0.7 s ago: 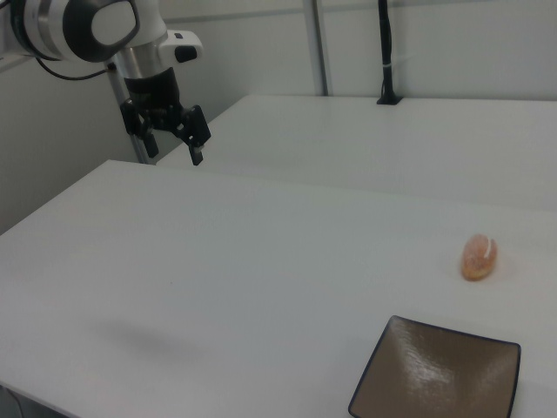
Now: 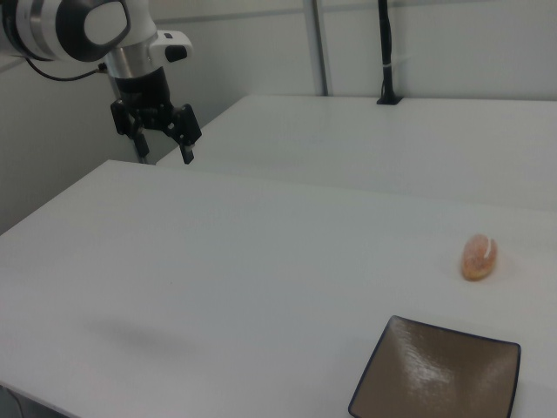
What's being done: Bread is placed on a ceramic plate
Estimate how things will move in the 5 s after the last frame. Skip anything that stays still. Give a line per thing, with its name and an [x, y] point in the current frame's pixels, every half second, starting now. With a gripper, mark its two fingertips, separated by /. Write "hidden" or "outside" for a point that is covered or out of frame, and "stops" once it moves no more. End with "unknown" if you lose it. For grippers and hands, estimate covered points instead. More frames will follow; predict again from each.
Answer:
gripper: [189, 161]/[148, 155] [184, 167]/[144, 161] [199, 164]/[157, 158] [258, 149]/[217, 143] [347, 156]/[305, 151] [402, 184]/[359, 180] [439, 199]/[397, 196] [464, 214]/[423, 210] [487, 235]/[446, 229] [494, 256]/[454, 248] [490, 259]/[464, 254]

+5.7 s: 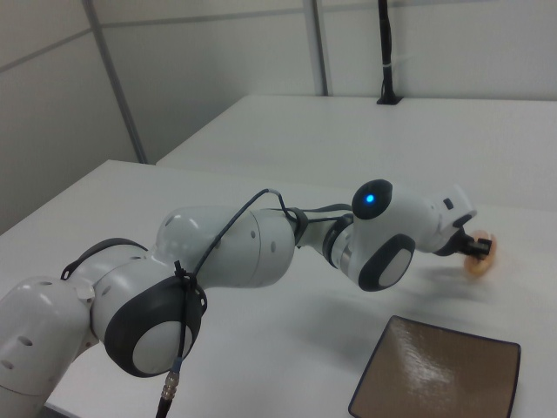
bread roll: [480, 253] [462, 219] [445, 188] [435, 234] [425, 280] [435, 328] [444, 358] [449, 372] [451, 376] stops
gripper: [483, 255]/[476, 254] [483, 218]/[475, 217] [446, 187]/[438, 186] [421, 217]/[413, 216] [424, 273]/[416, 271] [437, 330]/[428, 328] [449, 368]/[441, 366] [457, 378]/[439, 374] [465, 393]/[426, 382] [463, 379]/[409, 361] [400, 269]/[352, 249]

